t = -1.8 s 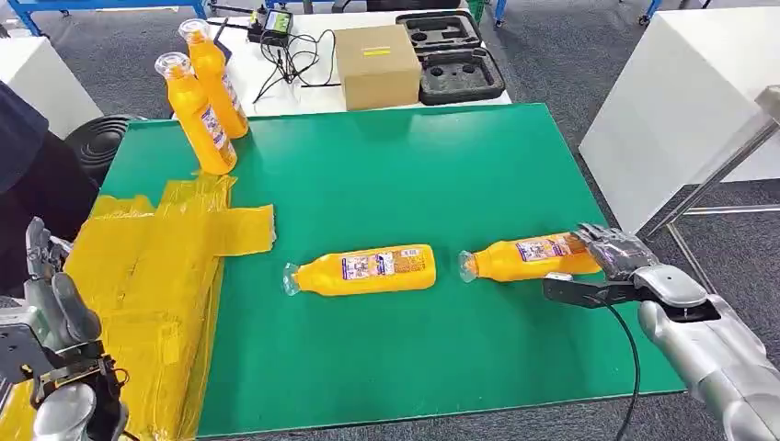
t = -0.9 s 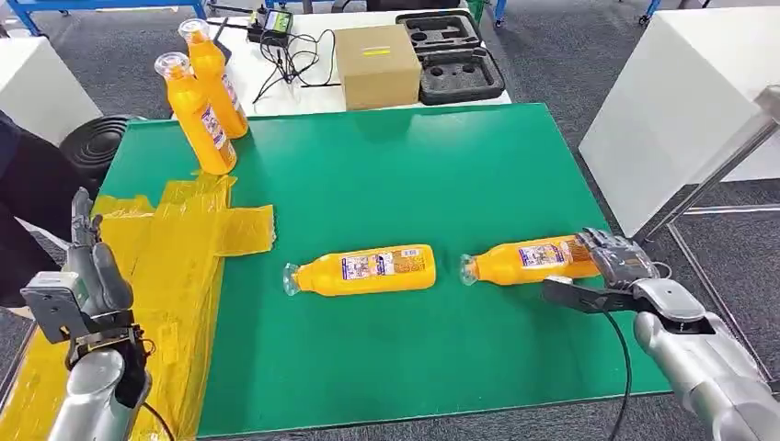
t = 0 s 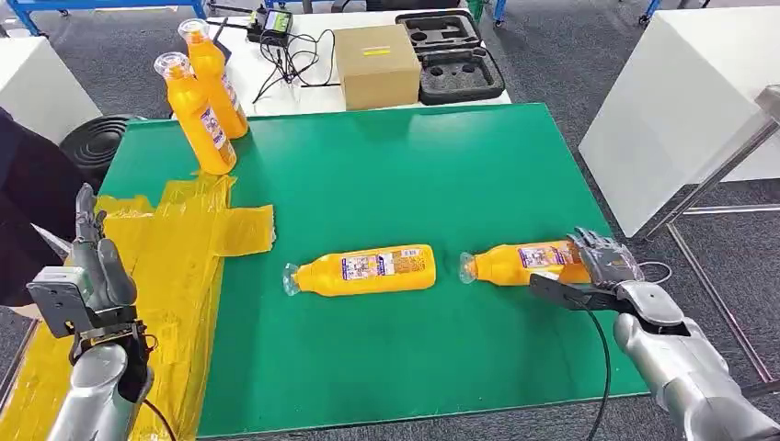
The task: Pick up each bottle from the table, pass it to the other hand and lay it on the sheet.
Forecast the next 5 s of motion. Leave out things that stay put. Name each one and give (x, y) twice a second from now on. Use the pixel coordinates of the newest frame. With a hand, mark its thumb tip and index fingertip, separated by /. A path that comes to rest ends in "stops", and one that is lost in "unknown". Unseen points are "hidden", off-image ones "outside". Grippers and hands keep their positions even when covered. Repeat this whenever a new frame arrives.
orange juice bottle: (537, 263) (537, 263) (536, 263) (532, 229) (526, 186) (496, 146) (429, 119) (344, 142) (266, 188) (223, 216) (192, 232)
left robot hand: (106, 240)/(87, 184) (99, 240)/(81, 183) (95, 248)/(79, 191) (118, 254)/(107, 194) (149, 259)/(142, 195) (203, 265)/(187, 190) (261, 263)/(238, 175) (268, 254)/(246, 177) (247, 246)/(226, 188) (225, 248)/(196, 182) (211, 244)/(173, 171)
right robot hand: (561, 279)/(568, 235) (560, 280)/(568, 240) (561, 280)/(567, 241) (563, 251)/(569, 208) (567, 215)/(572, 165) (546, 181)/(549, 125) (484, 156)/(482, 104) (407, 176)/(403, 123) (339, 218)/(332, 159) (298, 240)/(288, 183) (267, 254)/(255, 198)

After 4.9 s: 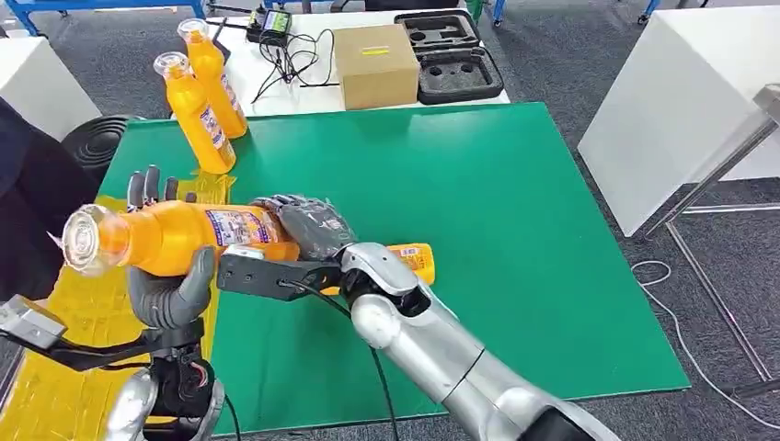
orange juice bottle: (189, 238) (205, 211) (199, 212) (194, 214) (170, 228) (142, 245) (116, 253) (114, 258) (195, 260) (222, 283) (225, 278)
left robot hand: (207, 250)/(172, 178) (227, 220)/(177, 141) (220, 223)/(185, 153) (213, 225)/(193, 166) (185, 238)/(167, 183) (152, 253)/(132, 202) (154, 256)/(115, 211) (178, 261)/(131, 219) (243, 288)/(247, 235) (259, 304)/(268, 256) (263, 280)/(260, 233)
right robot hand: (266, 257)/(252, 202) (273, 244)/(267, 179) (272, 246)/(265, 179) (271, 249)/(262, 179) (297, 238)/(289, 161) (331, 222)/(322, 139) (380, 224)/(380, 141) (427, 229)/(436, 148) (446, 230)/(452, 148) (446, 232)/(450, 152) (446, 249)/(454, 174)

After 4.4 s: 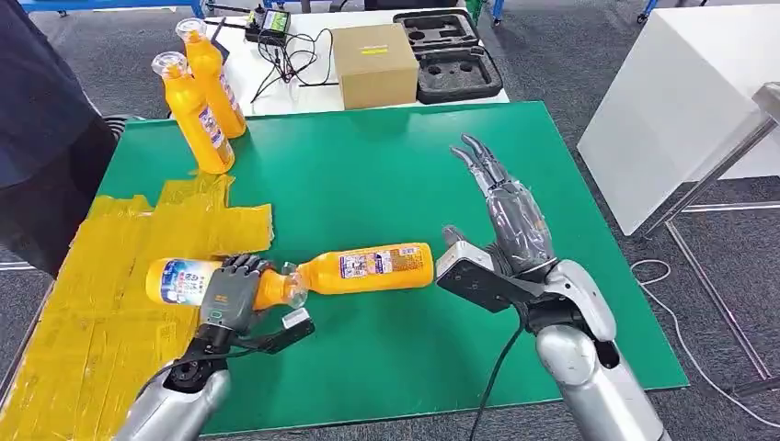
orange juice bottle: (222, 284) (225, 279) (228, 274) (232, 274) (232, 275) (80, 256) (121, 115) (147, 66) (163, 79) (170, 85) (172, 86)
orange juice bottle: (362, 269) (362, 265) (363, 260) (363, 257) (363, 258) (363, 258) (363, 258) (366, 257) (371, 256) (378, 259) (385, 258)
left robot hand: (258, 309)/(269, 261) (262, 285)/(261, 238) (267, 260)/(253, 215) (228, 218)/(195, 155) (214, 223)/(174, 146) (214, 228)/(178, 146) (214, 221)/(177, 134) (209, 221)/(169, 132) (199, 227)/(155, 137) (190, 234)/(145, 141) (192, 238)/(153, 146)
right robot hand: (446, 229)/(450, 147) (446, 245)/(453, 170) (446, 261)/(457, 192) (448, 275)/(464, 220) (444, 269)/(459, 218) (434, 257)/(451, 206) (399, 250)/(413, 205) (391, 257)/(402, 216) (400, 273)/(409, 234) (406, 278)/(418, 243) (414, 281)/(426, 247)
human hand on the left: outside outside outside outside (199, 236)/(183, 270) (45, 213)/(44, 264) (79, 208)/(74, 234) (73, 209)/(73, 229) (41, 213)/(52, 241) (51, 206)/(64, 234) (77, 168)/(88, 183)
human hand on the right: outside outside outside outside (10, 99)/(17, 117) (32, 113)/(39, 132) (94, 80)/(117, 76) (121, 77)/(142, 71) (123, 94)/(131, 101) outside (66, 111)/(76, 119)

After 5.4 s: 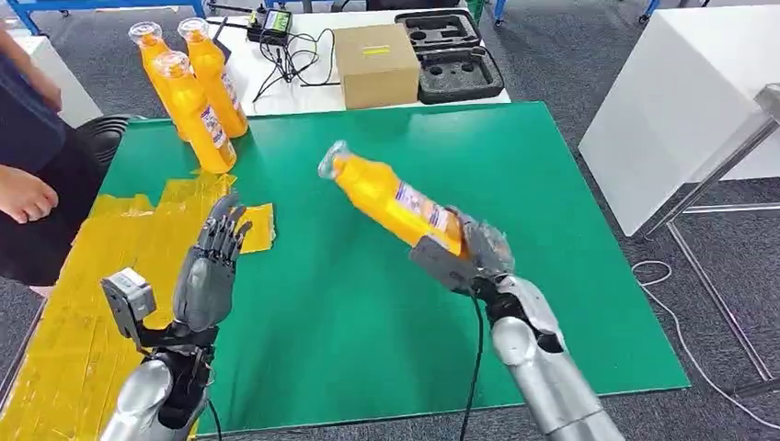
orange juice bottle: (401, 206) (423, 188) (417, 194) (319, 190) (295, 180) (234, 221) (204, 246) (194, 261) (170, 258) (146, 260) (119, 270)
left robot hand: (227, 270)/(234, 192) (245, 283)/(240, 205) (275, 292)/(256, 208) (295, 277)/(273, 191) (286, 270)/(261, 188) (252, 253)/(218, 177) (231, 256)/(195, 182) (219, 271)/(186, 202) (202, 264)/(164, 202) (183, 271)/(142, 207) (162, 298)/(119, 218)
right robot hand: (436, 247)/(447, 207) (470, 247)/(477, 184) (473, 264)/(477, 189) (366, 242)/(377, 188) (338, 231)/(355, 180) (298, 271)/(306, 202) (279, 297)/(278, 220) (284, 310)/(281, 232) (329, 307)/(328, 227) (397, 307)/(403, 226) (498, 314)/(519, 229)

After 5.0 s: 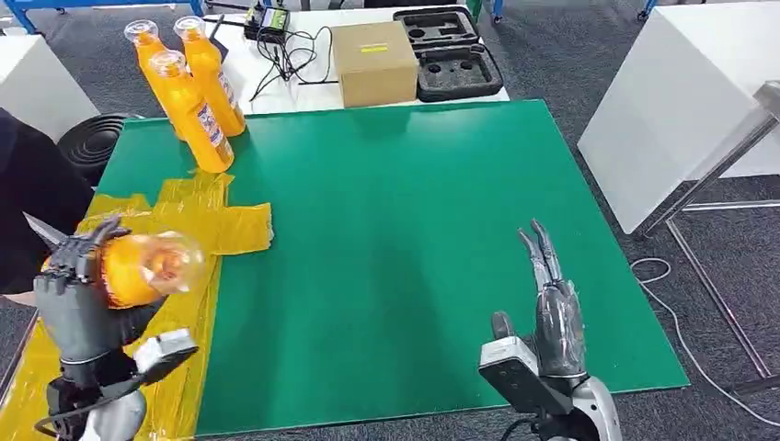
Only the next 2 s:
orange juice bottle: (119, 270) (144, 286) (190, 329) (223, 313) (237, 308)
left robot hand: (162, 298)/(119, 218) (183, 306)/(172, 236) (219, 346)/(224, 289) (276, 355)/(273, 290) (239, 317)/(236, 242)
right robot hand: (498, 314)/(519, 229) (518, 297)/(530, 216) (518, 294)/(528, 213) (518, 311)/(527, 231) (530, 322)/(535, 238)

